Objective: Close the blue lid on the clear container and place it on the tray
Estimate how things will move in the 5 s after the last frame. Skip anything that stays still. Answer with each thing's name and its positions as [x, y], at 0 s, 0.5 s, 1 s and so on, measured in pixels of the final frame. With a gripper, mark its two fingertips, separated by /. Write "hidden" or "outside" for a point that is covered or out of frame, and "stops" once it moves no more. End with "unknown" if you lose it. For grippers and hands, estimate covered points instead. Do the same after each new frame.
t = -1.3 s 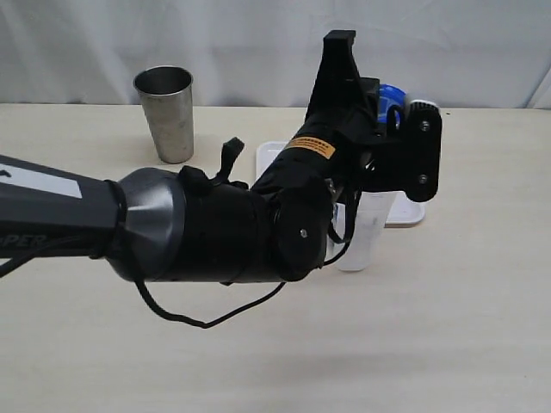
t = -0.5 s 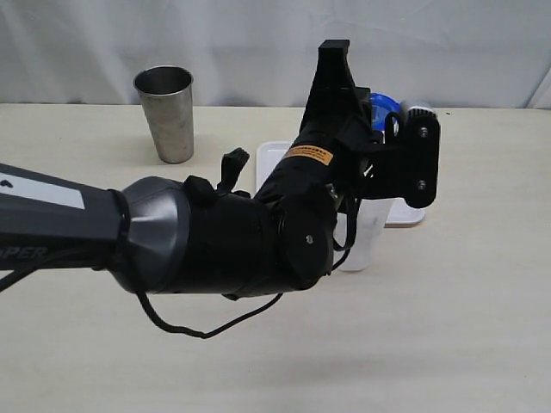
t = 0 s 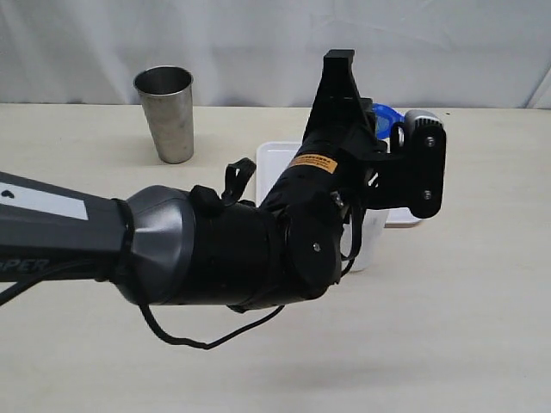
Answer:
blue lid: [370, 120] [359, 114] [347, 108] [319, 94] [370, 87] [397, 101] [403, 103] [391, 108] [385, 109] [385, 107] [384, 112]
robot's left gripper: [364, 104]/[364, 107] [363, 104]/[363, 107] [366, 101]/[365, 104] [320, 73]/[320, 76] [357, 55]/[357, 59] [390, 77]/[390, 81] [392, 85]/[393, 89] [367, 77]/[367, 80] [368, 86]/[368, 89] [371, 86]/[371, 89] [378, 99]/[378, 102]

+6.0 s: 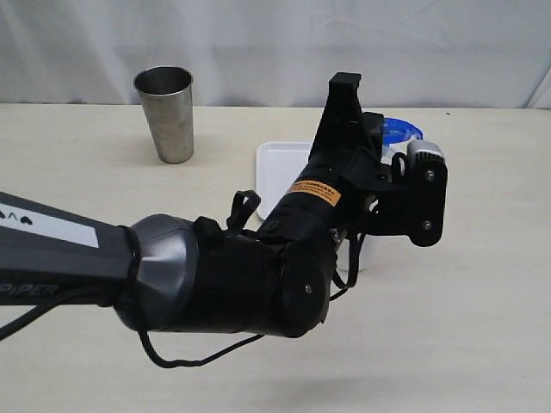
blue lid: [381, 131] [378, 136] [376, 141] [374, 145] [372, 148] [370, 154] [369, 159] [372, 160] [375, 161] [382, 164] [379, 165]
robot's left gripper: [374, 118]/[374, 122] [381, 132]/[381, 135] [377, 152]/[376, 156] [372, 168]/[372, 171] [367, 159]/[367, 162] [376, 166]/[376, 169] [368, 182]/[368, 185] [371, 181]/[370, 184] [375, 180]/[375, 183] [385, 187]/[384, 190] [377, 189]/[377, 192]

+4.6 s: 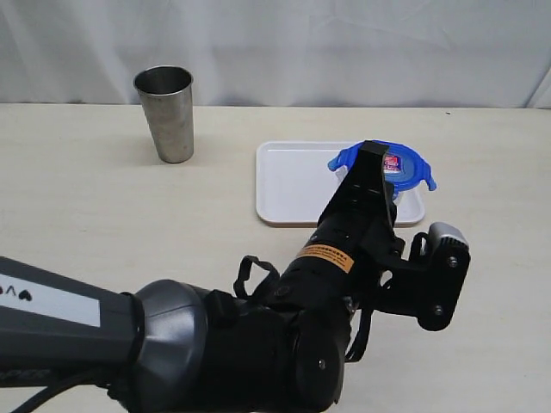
robot's left gripper: [384, 187]/[384, 190] [376, 188]/[376, 191] [376, 192]/[376, 195] [376, 191]/[376, 194] [376, 190]/[375, 195] [371, 161]/[367, 195] [359, 162]/[358, 207] [357, 179]/[360, 225] [402, 183]/[415, 241] [388, 176]/[415, 233] [317, 102]/[317, 103]

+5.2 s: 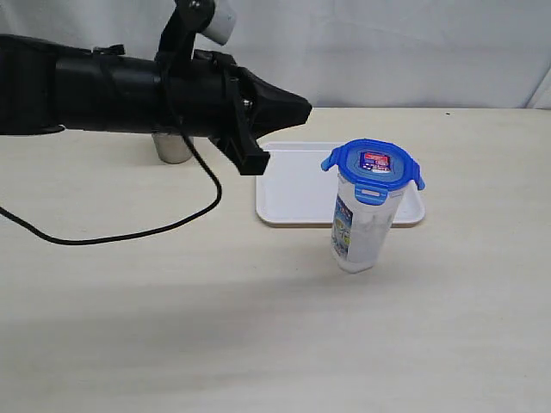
robot's left gripper: [307, 111]/[307, 111] [302, 126]/[302, 126] [319, 138]/[319, 138] [328, 159]/[328, 159] [320, 157]/[320, 157] [311, 152]/[311, 152] [309, 139]/[309, 139] [320, 133]/[320, 133] [321, 139]/[321, 139] stops
robot's right gripper: outside outside outside outside outside outside outside outside outside [517, 152]/[521, 152] [425, 189]/[428, 188]

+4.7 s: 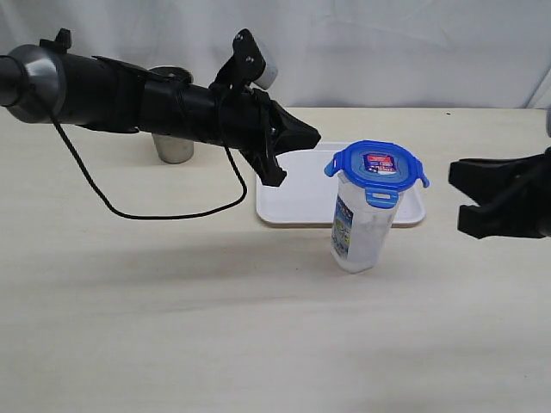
robot's left gripper: [317, 137]/[317, 137] [318, 138]/[318, 138] [324, 158]/[324, 158] [334, 151]/[334, 151] [328, 159]/[328, 159] [321, 113]/[321, 113] [330, 147]/[330, 147] [326, 158]/[326, 158] [320, 159]/[320, 159] [318, 144]/[318, 144] [329, 145]/[329, 145]
robot's right gripper: [454, 168]/[458, 166] [419, 198]/[422, 197] [422, 188]/[425, 187] [422, 188]/[424, 186] [422, 188]/[424, 186] [420, 194]/[423, 193] [409, 206]/[412, 204] [418, 199]/[421, 197] [425, 194]/[428, 193] stops

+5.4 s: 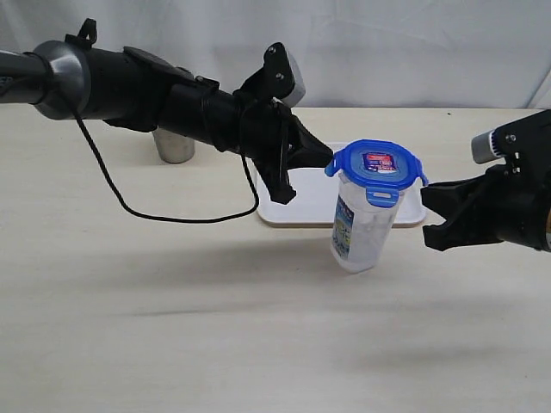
robot's left gripper: [330, 157]/[330, 157] [324, 166]/[324, 166] [329, 145]/[329, 145] [332, 158]/[332, 158] [332, 164]/[332, 164] [326, 168]/[326, 168] [333, 149]/[333, 149] [332, 161]/[332, 161] [333, 163]/[333, 163] [329, 168]/[329, 168] [318, 156]/[318, 156]

